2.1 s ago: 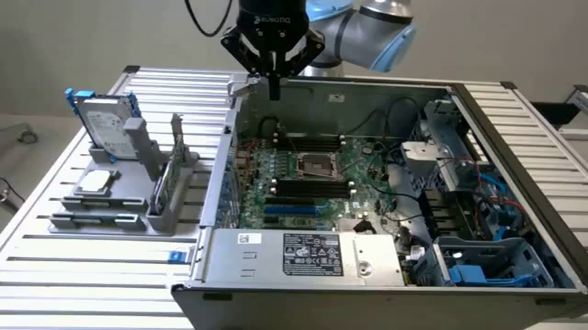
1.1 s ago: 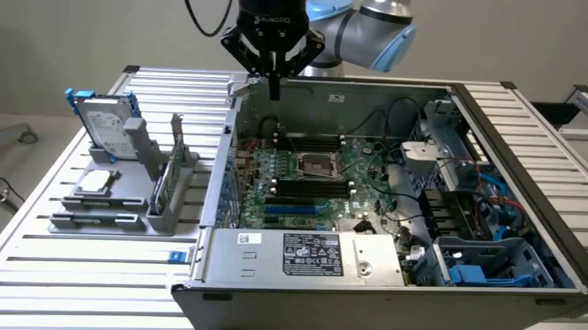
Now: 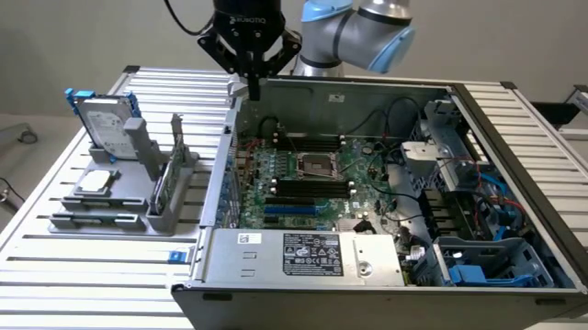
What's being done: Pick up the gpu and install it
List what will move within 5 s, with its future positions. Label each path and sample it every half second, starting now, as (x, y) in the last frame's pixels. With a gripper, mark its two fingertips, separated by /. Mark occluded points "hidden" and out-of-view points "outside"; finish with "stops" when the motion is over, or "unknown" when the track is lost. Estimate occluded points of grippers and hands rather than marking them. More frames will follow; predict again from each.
gripper: (256, 97)/(255, 97) (237, 97)/(237, 97) (219, 97)/(218, 97) (203, 100)/(202, 100) (188, 104)/(187, 104) (173, 107)/(173, 107) (163, 109)/(162, 109) (152, 111)/(152, 111) stops

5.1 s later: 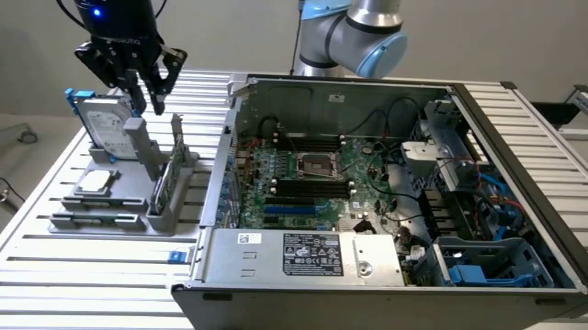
gripper: (155, 111)/(148, 111) (171, 110)/(130, 106) (178, 107)/(120, 101) (177, 108)/(122, 102) (164, 112)/(139, 109) (151, 111)/(151, 111) (161, 112)/(142, 110) (174, 109)/(126, 104) (178, 107)/(120, 101) stops

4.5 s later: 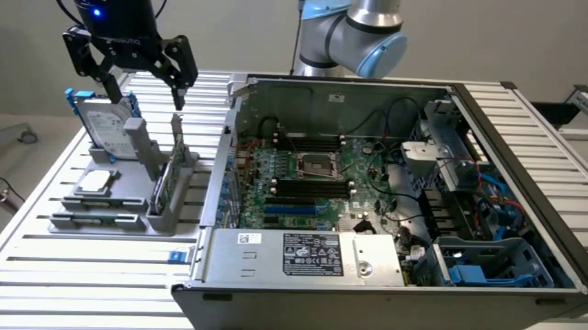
gripper: (178, 107)/(120, 101) (178, 107)/(120, 101) (179, 109)/(121, 103) (180, 115)/(123, 109) (181, 121)/(124, 115) (183, 125)/(126, 121) (184, 129)/(128, 126) (185, 133)/(130, 130) (186, 138)/(131, 135) (186, 142)/(132, 139) (185, 146)/(132, 143)

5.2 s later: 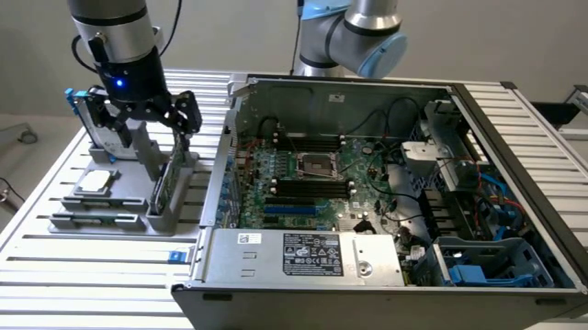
gripper: (184, 147)/(131, 145) (185, 151)/(132, 149) (187, 154)/(135, 152) (188, 157)/(138, 156) (190, 160)/(140, 159) (190, 164)/(141, 163) (191, 167)/(143, 167) stops

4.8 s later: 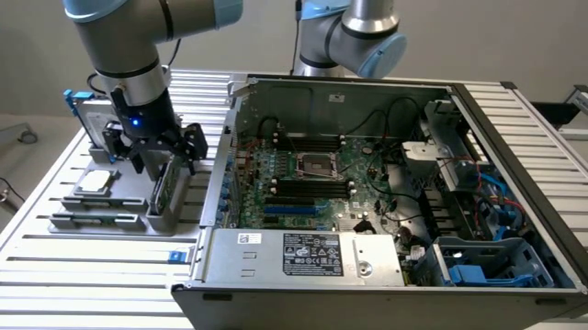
gripper: (192, 171)/(143, 170) (192, 172)/(143, 171) (192, 172)/(143, 171) (190, 173)/(147, 172) (186, 173)/(151, 172) (183, 172)/(153, 171) (179, 172)/(157, 171) (176, 172)/(159, 171) stops

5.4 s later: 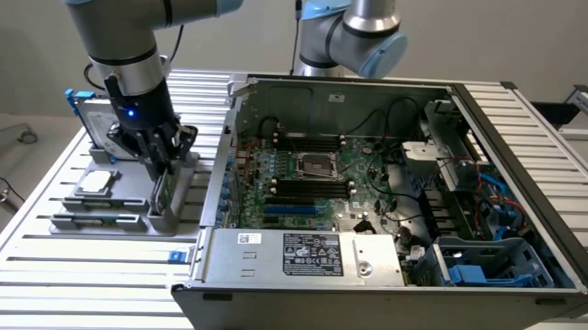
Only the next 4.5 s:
green graphics card: (167, 173) (164, 166) (160, 159) (157, 150) (154, 142) (153, 133) (165, 124) (177, 117) (190, 115) (207, 113)
gripper: (171, 170)/(161, 169) (168, 161)/(158, 161) (165, 152)/(154, 151) (161, 141)/(150, 141) (157, 130)/(146, 130) (159, 119)/(147, 118) (170, 106)/(158, 106) (184, 100)/(172, 99) (200, 98)/(188, 97) (216, 97)/(203, 96)

